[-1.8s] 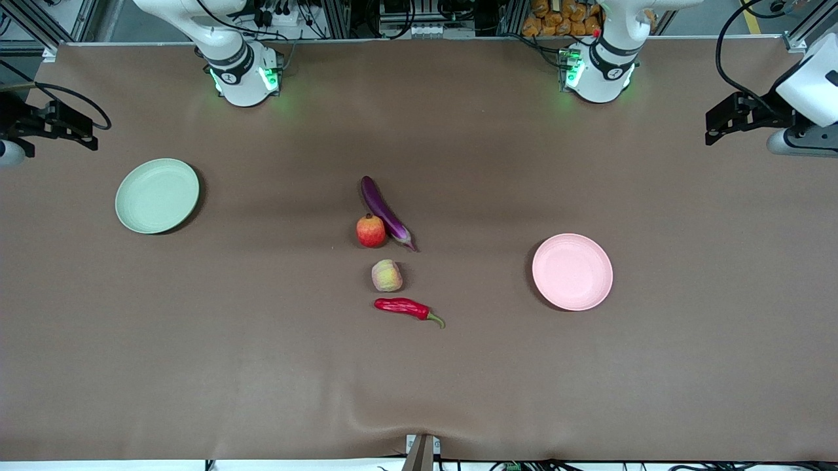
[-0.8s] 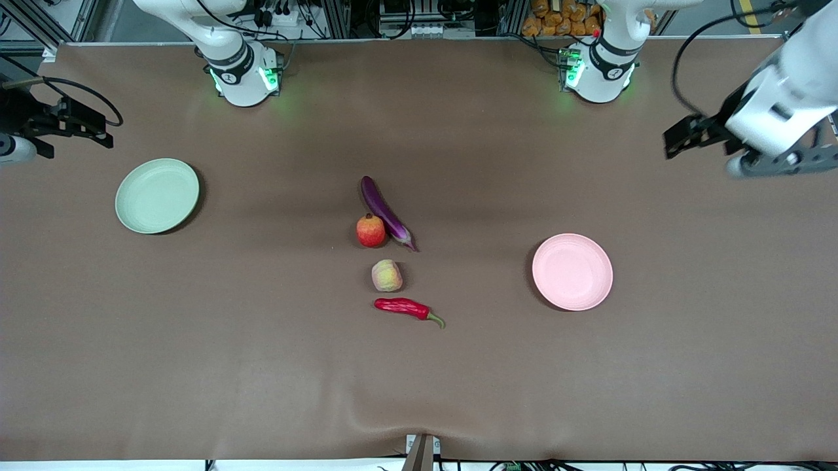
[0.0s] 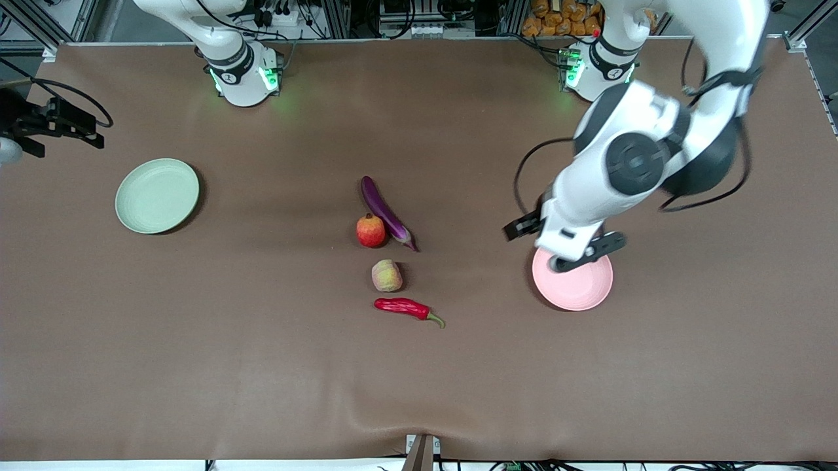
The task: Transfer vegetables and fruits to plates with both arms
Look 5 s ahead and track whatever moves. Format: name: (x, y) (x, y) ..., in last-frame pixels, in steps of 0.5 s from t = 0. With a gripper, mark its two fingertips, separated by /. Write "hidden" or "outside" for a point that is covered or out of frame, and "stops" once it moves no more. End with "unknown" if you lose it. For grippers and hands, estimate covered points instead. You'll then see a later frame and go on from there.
red chili pepper: (407, 309) (407, 309) (407, 309) (407, 309) (407, 309) (407, 309) (413, 311) (427, 312) (474, 292) (521, 271) (567, 251)
robot's left gripper: (513, 235)/(552, 217) (470, 269)/(500, 243) (428, 292)/(445, 262) (415, 307)/(426, 279) (415, 317)/(425, 289) (415, 322)/(423, 298) (417, 318)/(421, 308) (438, 324)/(441, 312) (469, 317)/(474, 304) (546, 289)/(557, 278) (569, 271)/(583, 265)
robot's right gripper: (47, 152)/(101, 143) (45, 151)/(99, 143) (50, 154)/(103, 146) (50, 154)/(103, 146) (51, 154)/(104, 146) (51, 154)/(104, 146) (52, 156)/(105, 147) (87, 184)/(134, 176) (147, 216)/(190, 210) (262, 233)/(299, 244) (323, 235)/(357, 243)

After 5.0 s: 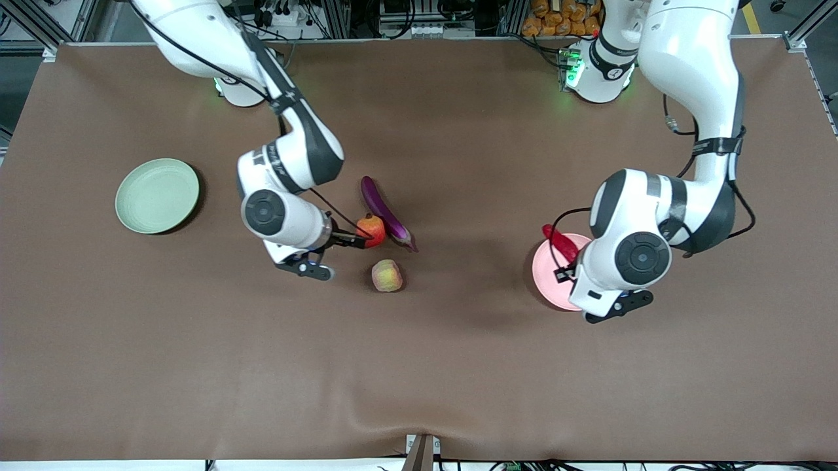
red chili pepper: (568, 250) (581, 252) (594, 258) (589, 259) stops
red pomegranate: (371, 232) (371, 232) (359, 231) (255, 222) (156, 212) (132, 195) (139, 188) (141, 177) stops
robot's left gripper: (571, 270)/(585, 265) (581, 270)/(594, 266) (600, 275)/(613, 271) (600, 274)/(612, 269) (588, 276)/(615, 264) (574, 278)/(608, 263) (486, 246)/(521, 226) (412, 238)/(442, 217) (373, 230)/(401, 212) (372, 232)/(399, 215) (378, 231)/(396, 220)
robot's right gripper: (324, 235)/(358, 243) (351, 231)/(383, 238) (356, 229)/(382, 235) (289, 221)/(318, 228) (140, 214)/(169, 214) (117, 198)/(139, 193) (120, 192)/(146, 187) (103, 202)/(132, 194) (104, 208)/(137, 203) (139, 209)/(172, 210) (165, 208)/(199, 215)

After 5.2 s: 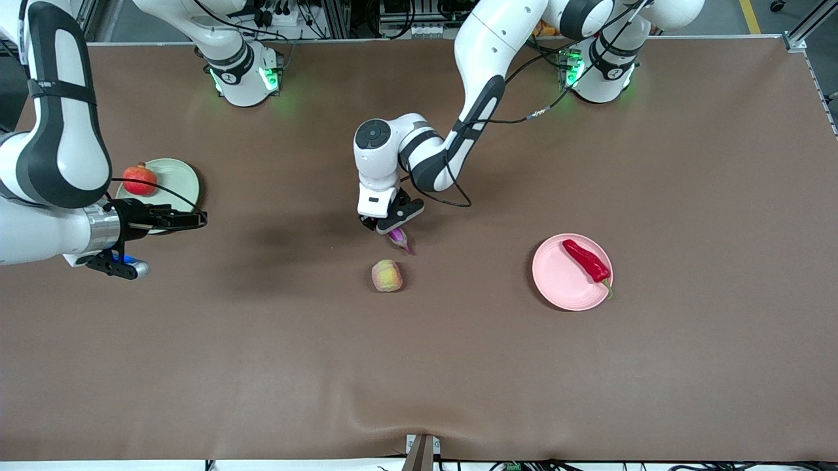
purple eggplant: (384, 215) (385, 219) (434, 246) (522, 270) (557, 270) (558, 266) (561, 269) stops
yellow-pink peach: (386, 276) (386, 276) (386, 276) (386, 276) (386, 276) (386, 276) (383, 276) (362, 270) (314, 256) (235, 232) (156, 208)
robot's left gripper: (380, 230)/(392, 223) (382, 236)/(393, 229) (436, 265)/(445, 254) (541, 294)/(550, 283) (568, 286)/(577, 276) (568, 280)/(577, 272) (563, 283)/(584, 268) (563, 290)/(593, 270) (591, 280)/(631, 272) (624, 246)/(665, 246) (647, 221)/(690, 219)
robot's right gripper: (172, 209)/(205, 216) (198, 206)/(229, 218) (262, 217)/(293, 235) (346, 248)/(372, 269) (376, 253)/(400, 275) (378, 264)/(400, 286) (381, 264)/(399, 282) (363, 259)/(381, 277) (297, 242)/(319, 259) (179, 213)/(205, 223) (136, 200)/(159, 203)

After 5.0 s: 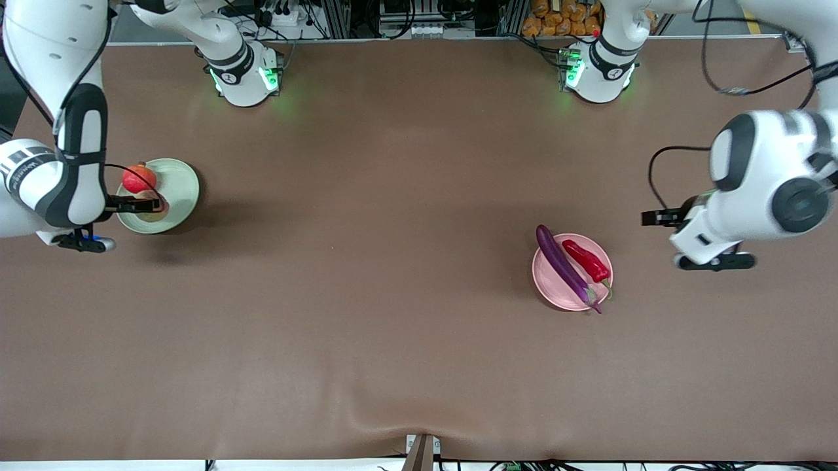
yellow-pink peach: (152, 207) (170, 207) stops
robot's left gripper: (649, 221)/(693, 219) (680, 206)/(729, 202) (687, 174)/(740, 173) (683, 174)/(737, 174) (685, 161)/(741, 162) (703, 147)/(761, 146) (697, 140)/(754, 140) (691, 149)/(747, 150) stops
robot's right gripper: (135, 200)/(157, 202) (149, 198)/(171, 200) (141, 211)/(170, 210) (111, 270)/(153, 254) (77, 270)/(120, 248) (72, 201)/(123, 196) (69, 165)/(121, 164) (81, 164)/(132, 160) (49, 167)/(104, 159) stops

